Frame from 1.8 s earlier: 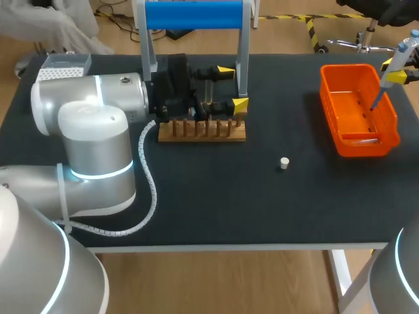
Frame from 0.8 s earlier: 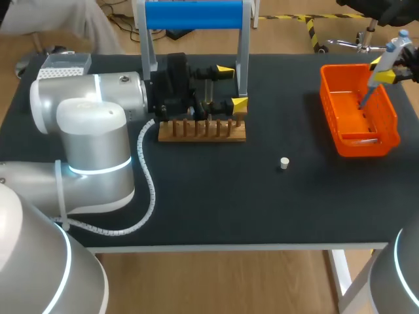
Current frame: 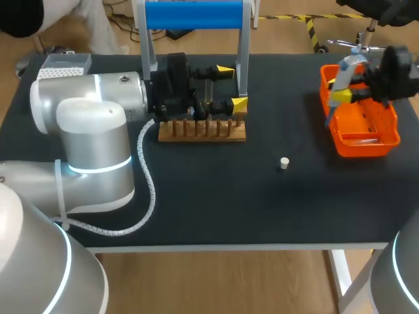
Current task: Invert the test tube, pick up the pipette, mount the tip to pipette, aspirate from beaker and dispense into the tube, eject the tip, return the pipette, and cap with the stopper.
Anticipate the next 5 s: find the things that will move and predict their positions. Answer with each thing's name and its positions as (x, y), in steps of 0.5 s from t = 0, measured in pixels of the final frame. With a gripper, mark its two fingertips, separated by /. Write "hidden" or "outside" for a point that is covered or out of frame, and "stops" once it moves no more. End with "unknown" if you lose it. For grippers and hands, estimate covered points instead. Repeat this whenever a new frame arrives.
white and blue pipette: (342, 86) (317, 88) (292, 90) (267, 92) (253, 91) (243, 93) (239, 94) stops
robot's left gripper: (235, 74)/(247, 98) (235, 74)/(247, 98) (235, 73)/(247, 98) (235, 73)/(247, 98) (235, 73)/(247, 98) (235, 73)/(247, 98) (235, 73)/(247, 98) (239, 81)/(243, 91) stops
robot's right gripper: (329, 95)/(326, 88) (297, 102)/(294, 94) (273, 105)/(270, 98) (254, 107)/(252, 99) (240, 104)/(237, 96) (230, 107)/(228, 99) (226, 108)/(224, 100) (225, 108)/(223, 100) (224, 110)/(221, 98) (246, 115)/(239, 90) (271, 90)/(268, 66)

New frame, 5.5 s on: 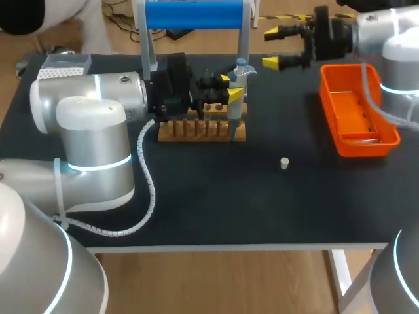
white and blue pipette: (237, 94) (237, 94) (237, 94) (237, 94) (237, 94) (215, 83) (182, 69) (161, 58) (156, 49) (155, 40) (157, 31)
robot's left gripper: (239, 82)/(243, 89) (239, 82)/(243, 89) (239, 82)/(243, 89) (239, 82)/(243, 89) (239, 82)/(243, 89) (219, 72)/(223, 78) (180, 56)/(186, 61) (156, 45)/(163, 49) (154, 37)/(162, 39) (153, 23)/(161, 25) (155, 12)/(163, 14)
robot's right gripper: (261, 61)/(261, 38) (242, 45)/(245, 24) (232, 41)/(236, 21) stops

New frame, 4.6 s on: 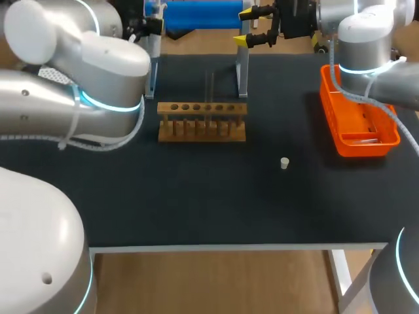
white and blue pipette: (155, 38) (158, 29) hidden hidden hidden hidden hidden hidden hidden (166, 28) (166, 28)
robot's left gripper: (153, 20)/(161, 21) (155, 12)/(163, 13) (156, 10)/(164, 11) (156, 8)/(163, 9) (156, 6)/(164, 7) (157, 11)/(165, 12) (159, 14)/(169, 15) (152, 11)/(180, 15) (168, 6)/(196, 14) (169, 28)/(193, 43) (167, 47)/(184, 65)

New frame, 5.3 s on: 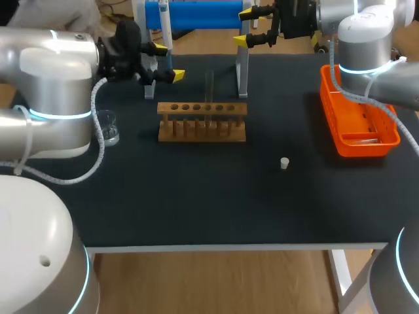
robot's left gripper: (169, 52)/(183, 71) (182, 61)/(192, 82) (197, 62)/(203, 83) (203, 64)/(209, 84) (206, 70)/(214, 91) (207, 72)/(216, 93) (210, 71)/(218, 92) (212, 75)/(219, 96) stops
robot's right gripper: (232, 40)/(237, 19) (232, 40)/(237, 19) (232, 40)/(237, 19) (232, 40)/(237, 19) (232, 40)/(237, 19) (232, 40)/(237, 19) (232, 40)/(237, 19) (232, 40)/(237, 19) (232, 40)/(237, 19) (232, 40)/(237, 19) (240, 46)/(244, 23)

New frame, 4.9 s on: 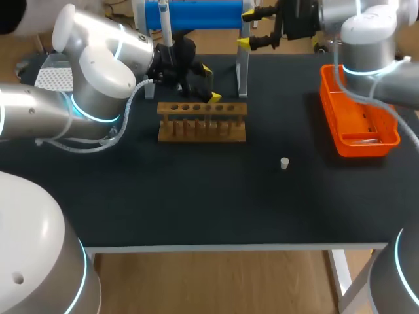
robot's right gripper: (236, 43)/(240, 21) (265, 69)/(268, 44) (287, 103)/(288, 77) (288, 104)/(290, 78) (292, 123)/(295, 100) (291, 143)/(299, 122) (286, 160)/(296, 139) (283, 165)/(292, 148) (283, 168)/(291, 153) (282, 171)/(290, 157) (281, 170)/(288, 158)

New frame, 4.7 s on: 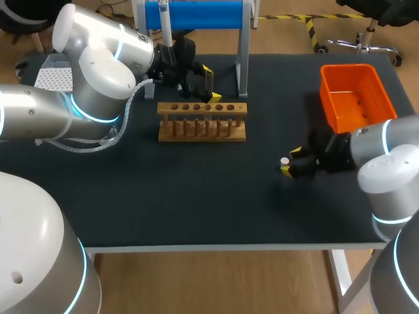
small white stopper: (284, 163) (284, 163) (284, 163) (284, 163) (284, 163) (284, 163) (284, 162) (283, 155) (280, 128) (280, 104) (282, 101)
robot's right gripper: (281, 170)/(289, 157) (279, 170)/(287, 158) (278, 168)/(285, 157) (278, 167)/(284, 157) (278, 168)/(284, 158) (278, 167)/(283, 158) (279, 165)/(282, 161) (278, 160)/(281, 156) (275, 128)/(278, 124) (275, 106)/(277, 101) (279, 105)/(280, 100)

